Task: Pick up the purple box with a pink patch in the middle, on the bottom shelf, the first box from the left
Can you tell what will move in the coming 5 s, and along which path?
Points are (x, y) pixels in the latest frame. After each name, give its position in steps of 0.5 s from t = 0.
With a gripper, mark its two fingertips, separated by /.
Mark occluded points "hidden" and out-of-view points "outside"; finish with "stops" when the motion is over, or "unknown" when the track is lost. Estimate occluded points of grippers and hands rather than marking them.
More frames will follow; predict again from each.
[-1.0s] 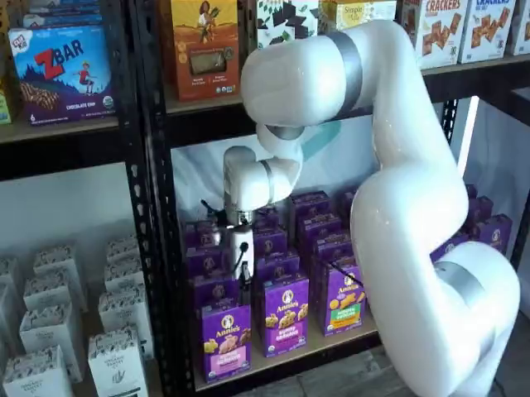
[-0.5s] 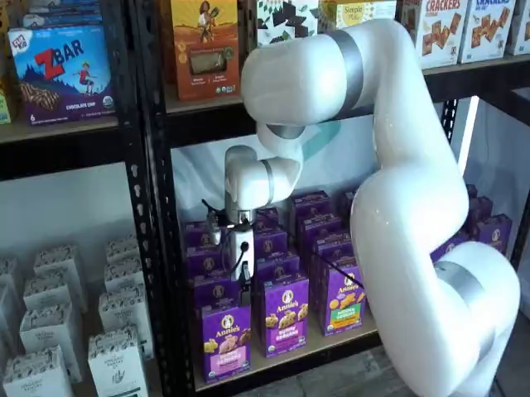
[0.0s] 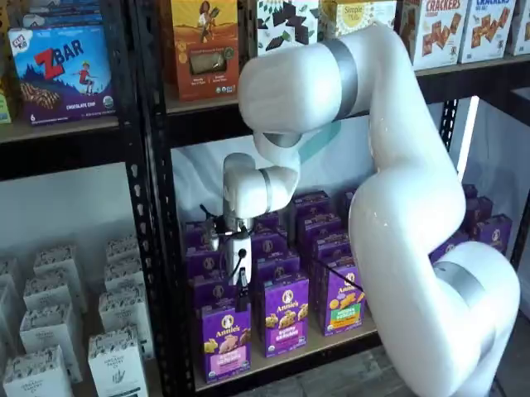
white gripper with black fingers: (242, 311)/(235, 294) (241, 313)/(234, 296) (240, 318)/(234, 301) (240, 323)/(234, 305) (240, 326)/(233, 309) (239, 328)/(233, 310) (239, 328)/(233, 311) (240, 328)/(233, 312) (240, 328)/(235, 314) stops

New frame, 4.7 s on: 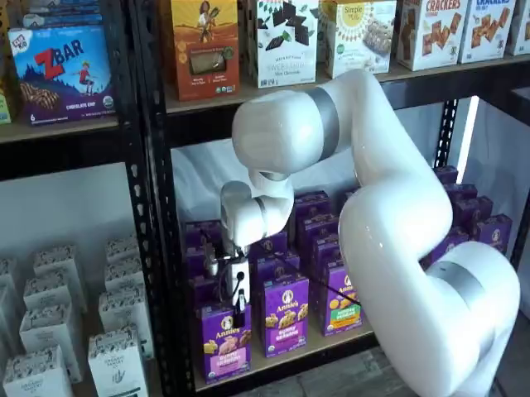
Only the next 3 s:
purple box with pink patch: (225, 342) (227, 341) (229, 341) (234, 342) (238, 338) (242, 331) (247, 324)
white gripper with black fingers: (238, 327)/(235, 318) (240, 325)/(236, 316) (242, 324)/(238, 315) (246, 324)/(243, 315) (251, 319)/(248, 309) (256, 311)/(253, 302) (262, 304)/(258, 294)

